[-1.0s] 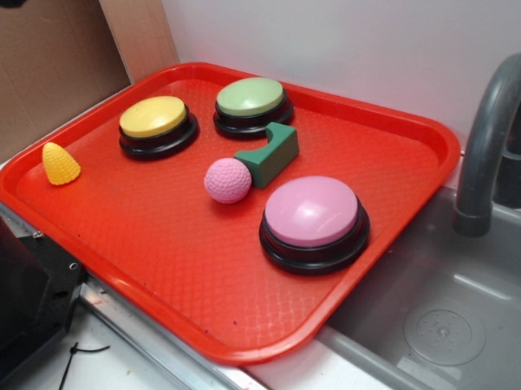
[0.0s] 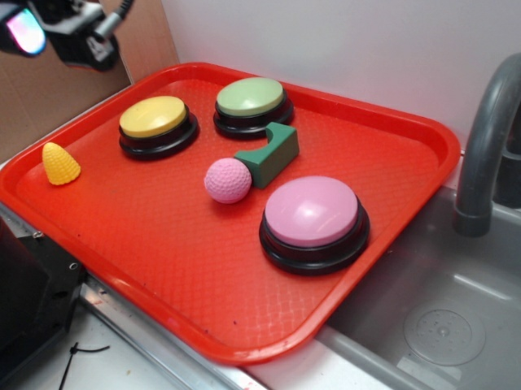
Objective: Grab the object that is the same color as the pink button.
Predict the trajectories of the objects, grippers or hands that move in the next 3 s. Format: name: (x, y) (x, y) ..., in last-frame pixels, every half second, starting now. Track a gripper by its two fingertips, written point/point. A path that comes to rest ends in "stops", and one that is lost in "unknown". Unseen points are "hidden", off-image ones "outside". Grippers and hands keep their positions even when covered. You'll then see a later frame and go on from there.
pink dimpled ball: (228, 180) (228, 180) (228, 180) (230, 181) (238, 181) (240, 178) (209, 163)
green arch block: (269, 155) (269, 155) (269, 155) (270, 155) (273, 151) (279, 147) (279, 145)
robot's right gripper: (56, 54)/(112, 65) (135, 114)/(197, 121) (198, 157)/(260, 160) (209, 178)/(270, 183) (221, 187)/(278, 191) (237, 179)/(276, 183) (215, 160)/(249, 164)

